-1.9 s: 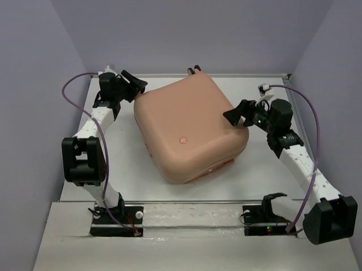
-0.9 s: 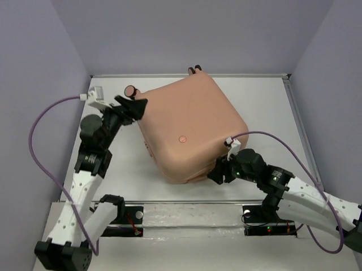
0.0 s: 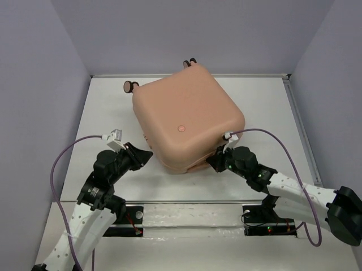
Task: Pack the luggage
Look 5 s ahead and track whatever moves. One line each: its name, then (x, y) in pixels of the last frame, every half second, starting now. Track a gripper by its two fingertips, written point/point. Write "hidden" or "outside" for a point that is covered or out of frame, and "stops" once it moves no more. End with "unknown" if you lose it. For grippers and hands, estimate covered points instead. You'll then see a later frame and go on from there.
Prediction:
pink hard-shell suitcase: (187, 117) (187, 116) (192, 113) (200, 109) (201, 109) (201, 109) (201, 109) (201, 110) (199, 112) (190, 113) (178, 112)
robot's left gripper: (150, 153)/(152, 152) (169, 171)/(170, 171) (174, 166)/(175, 166) (152, 147)/(166, 143) (141, 88)/(153, 79) (147, 80)/(156, 69) (153, 79)/(159, 69) (156, 75)/(162, 62) (156, 72)/(159, 65) (123, 94)/(125, 87) (112, 111)/(114, 103)
robot's right gripper: (206, 158)/(206, 158) (206, 161)/(206, 161) (184, 173)/(184, 173) (180, 164)/(180, 164) (182, 166)/(182, 166) (181, 168)/(181, 168) (182, 168)/(182, 168) (181, 169)/(181, 169) (180, 171)/(180, 171) (197, 164)/(197, 164) (186, 176)/(186, 176)

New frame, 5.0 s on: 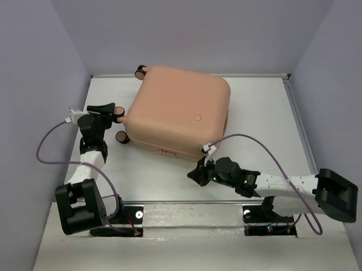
pink hard-shell suitcase: (178, 112) (179, 113) (180, 114) (180, 114) (179, 112) (177, 108) (172, 102) (169, 100) stops
robot's left gripper: (112, 111)/(114, 103) (118, 111)/(120, 107) (118, 109)/(119, 108) (118, 110)/(119, 108) (116, 110)/(117, 108) (112, 111)/(113, 110) (129, 113)/(129, 112) (161, 133)/(161, 133) (168, 144)/(168, 144) (167, 141)/(167, 141) (164, 138)/(164, 138)
robot's right gripper: (188, 173)/(188, 173) (203, 167)/(210, 165) (213, 159)/(222, 158) (211, 155)/(216, 154) (207, 157)/(207, 157) (208, 147)/(208, 147) (198, 146)/(198, 146) (201, 137)/(201, 137) (190, 152)/(197, 148) (186, 149)/(192, 146) (188, 140)/(195, 138)

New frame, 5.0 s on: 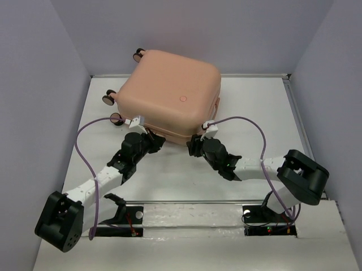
pink hard-shell suitcase: (169, 98) (169, 97) (173, 97) (174, 99) (174, 99) (174, 99) (174, 98) (175, 96) stops
robot's left gripper: (164, 138)/(164, 138) (164, 138)/(164, 138) (165, 138)/(165, 138) (177, 136)/(177, 136) (179, 137)/(179, 137) (180, 137)/(180, 137) (181, 136)/(181, 136) (188, 129)/(188, 129) (178, 125)/(178, 125) (175, 132)/(175, 132) (175, 132)/(175, 132)
robot's right gripper: (187, 141)/(195, 139) (195, 137)/(195, 137) (212, 132)/(212, 132) (201, 145)/(208, 144) (199, 142)/(208, 139) (197, 142)/(204, 140) (200, 145)/(200, 145) (170, 160)/(170, 160) (206, 134)/(215, 132) (207, 131)/(213, 130) (207, 129)/(212, 128)

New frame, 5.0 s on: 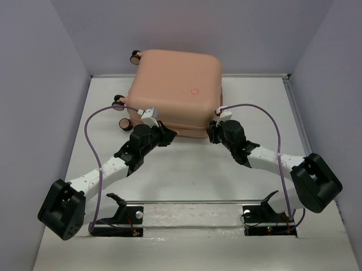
pink hard-shell suitcase: (175, 94) (174, 93) (174, 93) (176, 91) (177, 94) (178, 95) (178, 95) (179, 96) (181, 105) (181, 108) (181, 108)
robot's left gripper: (175, 132)/(175, 132) (176, 132)/(176, 132) (177, 134)/(177, 134) (186, 122)/(186, 122) (178, 121)/(186, 120) (112, 96)/(123, 85) (122, 95)/(128, 82) (124, 93)/(127, 84) (131, 115)/(136, 108) (134, 124)/(140, 118) (136, 126)/(142, 120)
robot's right gripper: (208, 129)/(211, 128) (208, 128)/(213, 126) (211, 126)/(211, 126) (196, 134)/(196, 134) (192, 140)/(192, 140) (191, 143)/(191, 143) (191, 144)/(191, 144) (185, 144)/(185, 144) (148, 157)/(148, 157) (218, 142)/(224, 142) (219, 138)/(226, 136)

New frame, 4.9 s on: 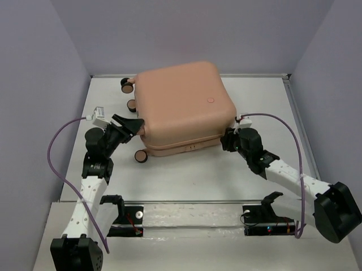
pink hard-shell suitcase: (181, 108) (179, 107) (178, 107) (177, 106) (183, 110) (188, 113) (186, 113) (188, 113) (200, 106) (208, 101) (204, 115)
robot's left gripper: (135, 125)/(142, 120) (137, 127)/(143, 122) (138, 129)/(144, 125) (141, 128)/(148, 123) (137, 128)/(145, 122) (146, 131)/(153, 127) (134, 134)/(141, 128) (159, 143)/(167, 142) (182, 134)/(191, 133) (187, 126)/(198, 127) (130, 106)/(147, 104)
robot's right gripper: (221, 138)/(228, 137) (218, 134)/(222, 133) (222, 132)/(222, 132) (201, 139)/(201, 139) (189, 153)/(189, 153) (163, 164)/(163, 164) (145, 164)/(145, 164) (183, 162)/(183, 162) (191, 154)/(191, 154) (187, 147)/(187, 147) (187, 174)/(187, 174)

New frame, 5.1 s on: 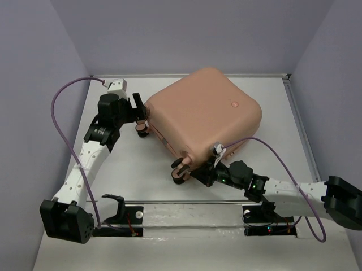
pink hard-shell suitcase: (203, 119) (203, 121) (199, 113) (195, 105) (192, 97) (202, 100) (202, 99) (197, 98) (190, 101) stops
robot's left gripper: (127, 110)/(146, 108) (125, 114)/(145, 116) (137, 117)/(151, 121) (147, 115)/(156, 119) (153, 122)/(163, 123) (168, 126)/(175, 125) (177, 128)/(183, 125) (167, 118)/(173, 113) (176, 134)/(181, 130) (179, 137)/(183, 133) (178, 137)/(182, 133)
robot's right gripper: (189, 175)/(189, 175) (191, 177)/(191, 177) (197, 179)/(197, 179) (206, 167)/(206, 167) (218, 137)/(218, 137) (214, 143)/(214, 143) (166, 144)/(166, 144) (152, 132)/(152, 132) (155, 156)/(162, 154) (171, 167)/(185, 159) (168, 146)/(181, 137)

